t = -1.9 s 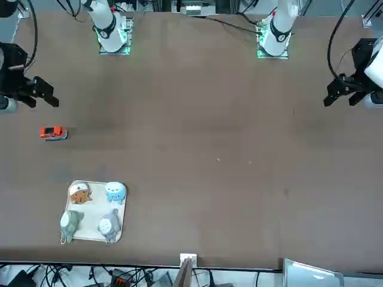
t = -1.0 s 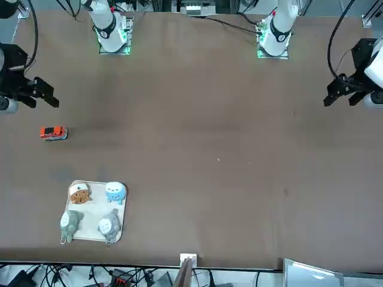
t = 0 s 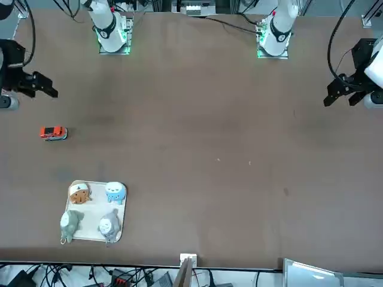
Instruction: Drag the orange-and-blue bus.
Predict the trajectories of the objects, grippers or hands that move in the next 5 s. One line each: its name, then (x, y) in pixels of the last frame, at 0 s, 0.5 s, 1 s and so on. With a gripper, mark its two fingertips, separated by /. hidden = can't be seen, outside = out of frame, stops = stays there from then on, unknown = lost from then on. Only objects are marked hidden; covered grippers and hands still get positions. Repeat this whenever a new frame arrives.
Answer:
orange-and-blue toy bus: (54, 133) (54, 133) (54, 133) (54, 133) (54, 133) (54, 133) (54, 133) (54, 133) (54, 133) (61, 134) (77, 137)
left gripper: (57, 97)/(34, 97) (47, 76)/(31, 73) (37, 86)/(30, 92) (27, 96)/(29, 112) (31, 109)/(34, 129) (46, 118)/(46, 138) (54, 121)/(52, 139) (54, 123)/(52, 139) (55, 124)/(52, 139) (63, 126)/(60, 140) (79, 129)/(76, 143)

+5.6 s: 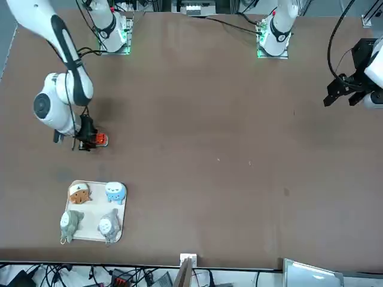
orange-and-blue toy bus: (96, 140) (109, 140) (121, 140) (129, 139) (138, 138) (142, 136) stops
left gripper: (98, 132)/(95, 146) (111, 132)/(108, 146) (123, 131)/(120, 146) (131, 131)/(129, 145) (140, 129)/(137, 144) (144, 128)/(141, 144) (144, 126)/(139, 145) (138, 121)/(131, 142) (119, 105)/(116, 129) (81, 107)/(90, 118) (68, 103)/(69, 108)

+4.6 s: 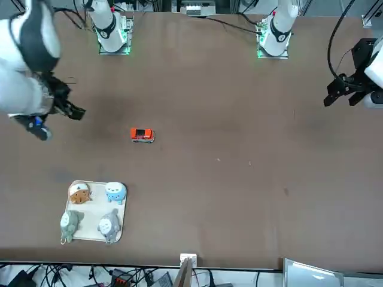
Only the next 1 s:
left gripper: (70, 109)/(82, 116) (68, 101)/(64, 105) (65, 93)/(46, 94)

